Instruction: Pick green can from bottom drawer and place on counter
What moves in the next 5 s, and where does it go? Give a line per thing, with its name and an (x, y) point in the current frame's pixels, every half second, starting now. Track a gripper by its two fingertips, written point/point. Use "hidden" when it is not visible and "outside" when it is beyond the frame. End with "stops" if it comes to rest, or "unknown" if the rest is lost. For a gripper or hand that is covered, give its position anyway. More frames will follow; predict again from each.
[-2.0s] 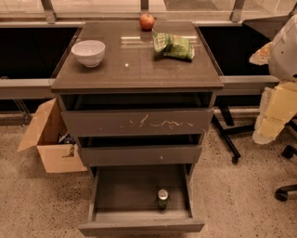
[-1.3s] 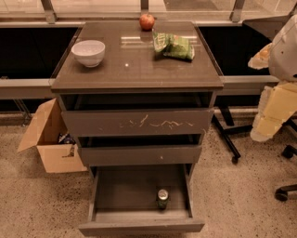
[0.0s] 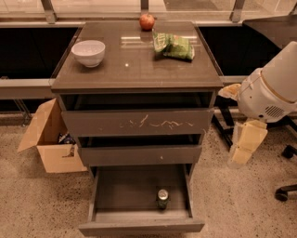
robot gripper: (219, 93)/(233, 166) (208, 109)/(224, 177) (203, 122)/(220, 186) (198, 129)/(215, 190) (191, 144)/(207, 199) (185, 156)/(199, 208) (174, 167)/(186, 216) (173, 169)/(184, 215) (171, 172)/(181, 214) (169, 174)/(177, 214) (167, 177)/(172, 214)

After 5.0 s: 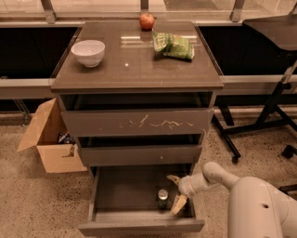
green can: (162, 199) (162, 199) (162, 199) (162, 199) (162, 198) (164, 192) (166, 190) (165, 184) (164, 173) (166, 166) (166, 164)
robot gripper: (167, 177)/(172, 214) (164, 179)/(169, 212) (162, 182)/(166, 211) (160, 185)/(163, 209) (160, 189)/(161, 204) (160, 183)/(163, 199) (161, 181)/(165, 197) (159, 176)/(164, 193) (159, 164)/(165, 183) (160, 157)/(166, 177) (160, 155)/(166, 175)

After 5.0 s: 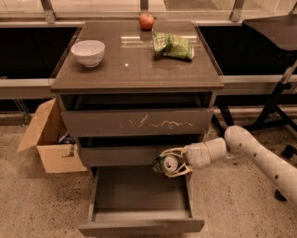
green can: (166, 164) (169, 149) (172, 135) (175, 117) (176, 97) (177, 81) (177, 69) (175, 59) (174, 50) (172, 48) (168, 46)
robot gripper: (160, 155)/(166, 175) (163, 140)/(169, 161) (167, 125)/(172, 147) (170, 106)/(174, 130) (171, 85)/(175, 111) (173, 69)/(176, 95) (174, 56)/(175, 82) (174, 46)/(172, 70) (174, 36)/(169, 59) (172, 34)/(167, 56) (169, 32)/(162, 52)

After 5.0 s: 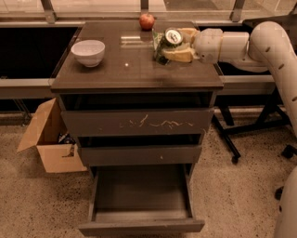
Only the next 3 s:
green can: (168, 46) (164, 45) (163, 47) (163, 52) (164, 56) stops
robot gripper: (169, 32)/(162, 52) (166, 31)/(158, 49) (166, 33)/(156, 50) (166, 37)/(156, 53) (166, 41)/(156, 56) (170, 38)/(157, 60) (174, 35)/(158, 63)

